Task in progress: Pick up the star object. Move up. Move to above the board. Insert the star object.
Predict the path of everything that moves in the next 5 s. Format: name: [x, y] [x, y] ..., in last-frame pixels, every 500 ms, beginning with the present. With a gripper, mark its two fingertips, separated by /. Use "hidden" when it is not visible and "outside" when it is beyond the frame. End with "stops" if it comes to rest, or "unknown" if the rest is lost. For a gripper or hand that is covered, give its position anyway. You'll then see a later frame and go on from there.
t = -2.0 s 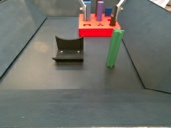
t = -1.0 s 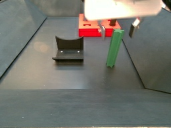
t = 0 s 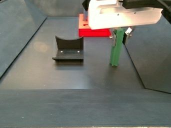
green star-shaped peg: [117, 47] [117, 46] [114, 44] [115, 37] [127, 26] [140, 13] [146, 5] [130, 2] [113, 1] hidden hidden
gripper: [113, 45]/[124, 44] [113, 45]/[124, 43] [111, 42]/[121, 41] [112, 33]/[123, 32] [126, 21]/[138, 19] outside outside outside outside outside outside

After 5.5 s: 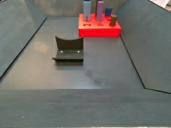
green star-shaped peg: hidden [109, 1] [113, 2] [113, 3] [113, 3] [113, 4] [112, 5] [111, 7] stops
gripper: outside outside outside outside outside outside outside outside/[112, 1] outside/[111, 1] outside/[110, 0] outside/[110, 1]

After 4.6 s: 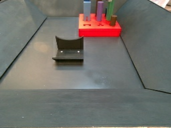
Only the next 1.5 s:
green star-shaped peg: [110, 8] [111, 8] [112, 9] [111, 12]
gripper: outside/[110, 1] outside/[110, 1] [108, 1]/[110, 3] [108, 7]/[110, 9]

